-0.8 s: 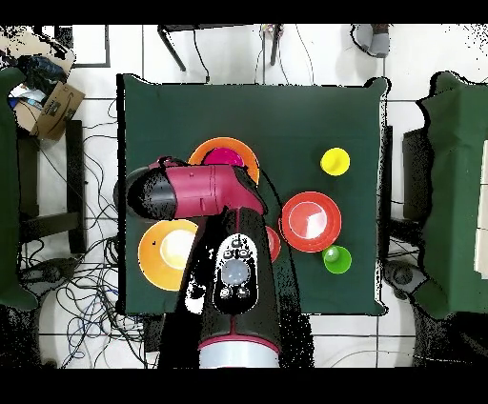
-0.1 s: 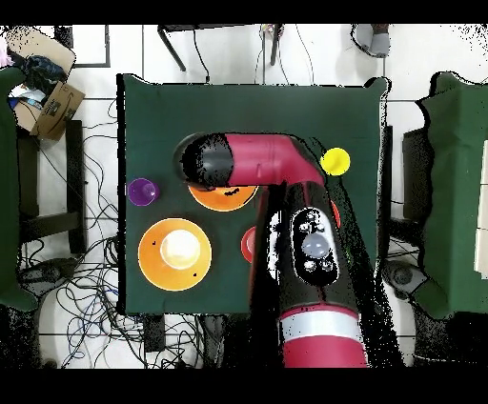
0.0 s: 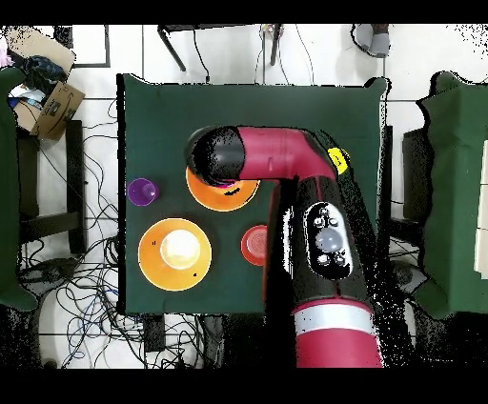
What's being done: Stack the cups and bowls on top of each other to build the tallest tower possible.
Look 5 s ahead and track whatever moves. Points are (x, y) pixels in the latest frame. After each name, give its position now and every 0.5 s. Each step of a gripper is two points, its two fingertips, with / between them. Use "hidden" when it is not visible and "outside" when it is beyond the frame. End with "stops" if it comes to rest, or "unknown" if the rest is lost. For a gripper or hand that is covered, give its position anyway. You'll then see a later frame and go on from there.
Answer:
gripper: (226, 146)/(242, 152) (236, 138)/(252, 142) (226, 141)/(243, 143) (227, 140)/(243, 141) (217, 139)/(234, 140) (211, 124)/(228, 125) (213, 111)/(232, 112) (226, 107)/(245, 108) (268, 104)/(286, 105) (294, 98)/(312, 99) (311, 94)/(328, 94)

